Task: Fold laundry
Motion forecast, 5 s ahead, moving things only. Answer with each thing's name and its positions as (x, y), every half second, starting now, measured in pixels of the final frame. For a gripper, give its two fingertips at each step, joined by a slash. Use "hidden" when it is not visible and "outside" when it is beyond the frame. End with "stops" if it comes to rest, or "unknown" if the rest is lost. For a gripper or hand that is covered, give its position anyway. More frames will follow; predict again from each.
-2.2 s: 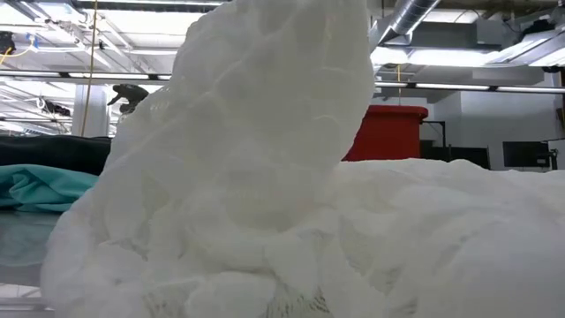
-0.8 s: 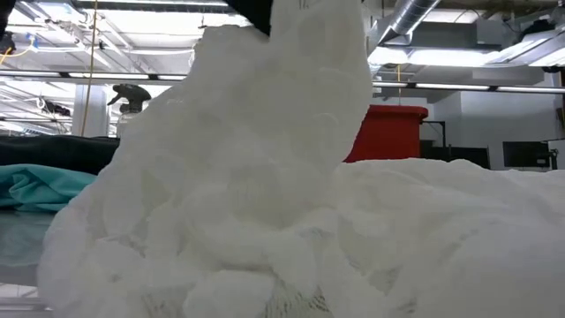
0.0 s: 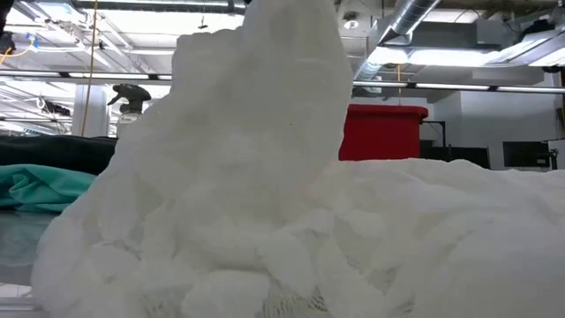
white garment: (291, 211) (291, 211) (293, 214) (292, 151) (307, 130) (343, 128) (345, 163) (367, 189) (371, 193) (375, 194) (375, 195)
robot's left gripper: outside (286, 100)/(173, 72) (248, 113)/(242, 112) outside outside outside outside (281, 111)/(281, 111) (274, 123)/(268, 112) (309, 78)/(309, 69) (327, 140)/(328, 135)

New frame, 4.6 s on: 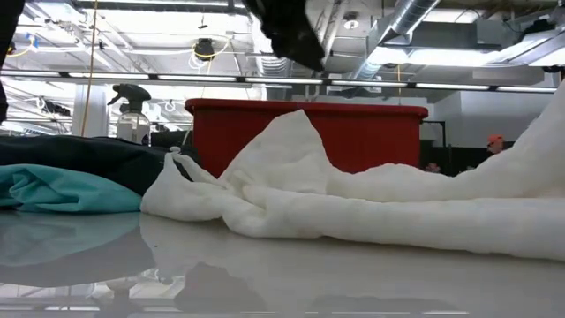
white garment: (375, 194) (375, 195) (376, 196) (380, 196) (411, 170) (397, 178) (372, 183) (358, 184) (343, 184) (331, 185) (316, 187)
robot's left gripper: (321, 71)/(322, 60) (323, 150)/(324, 146) (310, 196)/(305, 195) (299, 203)/(298, 203) (243, 176)/(243, 176) (236, 174)/(236, 174) (224, 173)/(224, 173) (227, 173)/(227, 173) (228, 173)/(228, 173) (227, 170)/(227, 170) (212, 167)/(212, 167)
robot's right gripper: outside outside outside outside outside (512, 85)/(517, 84) (469, 147)/(472, 146) (436, 152)/(438, 151) (431, 147)/(433, 145) (413, 151)/(423, 148) (397, 111)/(408, 111)

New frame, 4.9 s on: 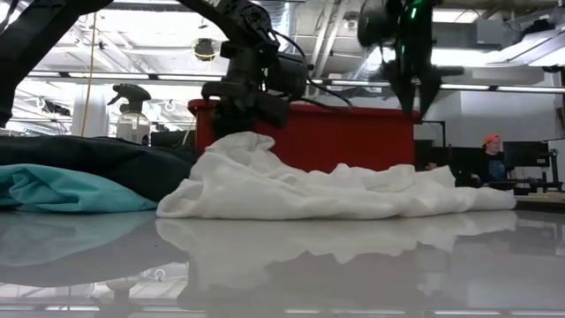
white garment: (322, 187) (291, 184) (291, 186) (291, 186) (291, 186) (310, 190) (328, 194) (346, 198) stops
robot's left gripper: (222, 169)/(222, 169) (208, 138)/(208, 138) (230, 140)/(222, 138) (250, 58)/(243, 45) (264, 77)/(258, 60) (223, 88)/(212, 68) (218, 29)/(206, 12) (229, 79)/(224, 73) (222, 122)/(220, 121) (212, 118)/(210, 117) (209, 115)/(206, 113)
robot's right gripper: (405, 121)/(419, 119) (363, 133)/(371, 135) (368, 151)/(373, 154) (372, 157)/(375, 157) (402, 203)/(403, 200) (458, 210)/(466, 219) outside (379, 55)/(367, 73) (375, 107)/(346, 115) (342, 184)/(318, 170) (333, 186)/(329, 182)

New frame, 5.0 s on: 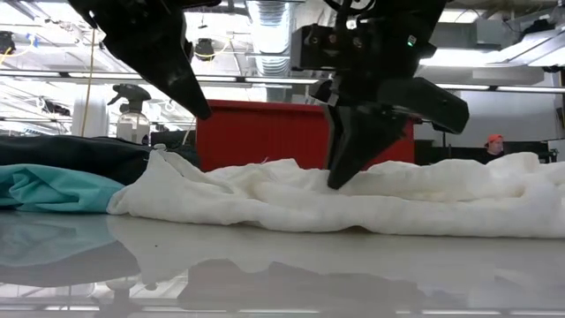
white garment: (346, 198) (343, 187) (345, 190) (346, 193) (346, 193) (345, 193) (341, 192) (337, 190) (331, 187) (332, 189) (333, 192)
robot's left gripper: (209, 115)/(206, 113) (209, 115)/(208, 113) (190, 113)/(190, 111) (161, 75)/(173, 66) (187, 125)/(206, 107) (210, 156)/(216, 155) (224, 177)/(227, 174) (214, 166)/(214, 166) (189, 86)/(189, 86) (131, 145)/(131, 145) (139, 87)/(140, 86)
robot's right gripper: (333, 186)/(329, 182) (309, 101)/(309, 101) (345, 145)/(349, 142) (355, 122)/(359, 122) (379, 32)/(385, 43) (392, 6)/(396, 22) (397, 3)/(399, 20) (397, 2)/(399, 19) outside/(402, 12) outside/(403, 11) (338, 21)/(331, 40)

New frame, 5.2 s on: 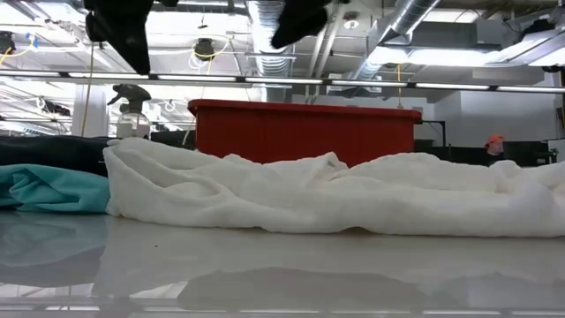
white garment: (334, 193) (334, 193) (334, 193) (334, 193) (334, 194) (330, 193) (309, 189) (286, 191) (291, 197) stops
robot's left gripper: (148, 74)/(148, 73) (142, 55)/(142, 54) (142, 55)/(141, 54) (139, 52)/(139, 50) (139, 50)/(139, 49) (143, 50)/(143, 48) (146, 50)/(147, 49) (159, 44)/(160, 43) outside (190, 78)/(190, 77) (185, 185)/(185, 185)
robot's right gripper: (284, 18)/(275, 42) (186, 121)/(199, 130) (184, 153)/(201, 155) (183, 152)/(200, 154) (177, 177)/(196, 174) (211, 191)/(215, 189) (164, 103)/(166, 103) (171, 89)/(181, 119) (332, 55)/(318, 74) (322, 79)/(309, 86) (261, 139)/(251, 138)

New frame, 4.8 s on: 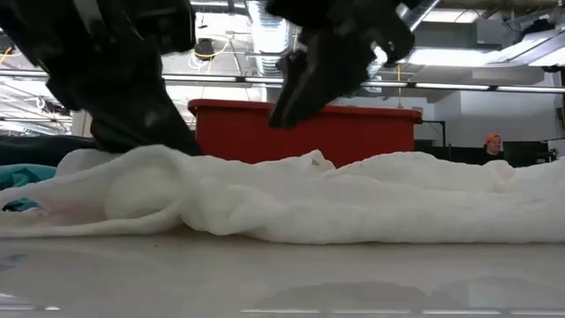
robot's left gripper: (196, 158)/(196, 158) (183, 192)/(183, 192) (181, 197)/(181, 197) (181, 198)/(181, 198) (170, 206)/(170, 206) (158, 215)/(158, 215) (167, 215)/(167, 215) (166, 215)/(166, 215) (165, 216)/(165, 216) stops
robot's right gripper: (285, 122)/(272, 124) (250, 179)/(246, 173) (248, 166)/(248, 166) (230, 116)/(230, 114) (275, 114)/(271, 118) (484, 154)/(466, 163) (508, 177)/(491, 176) (499, 159)/(497, 158) (484, 158)/(478, 155) (513, 147)/(510, 146) (536, 174)/(532, 167)

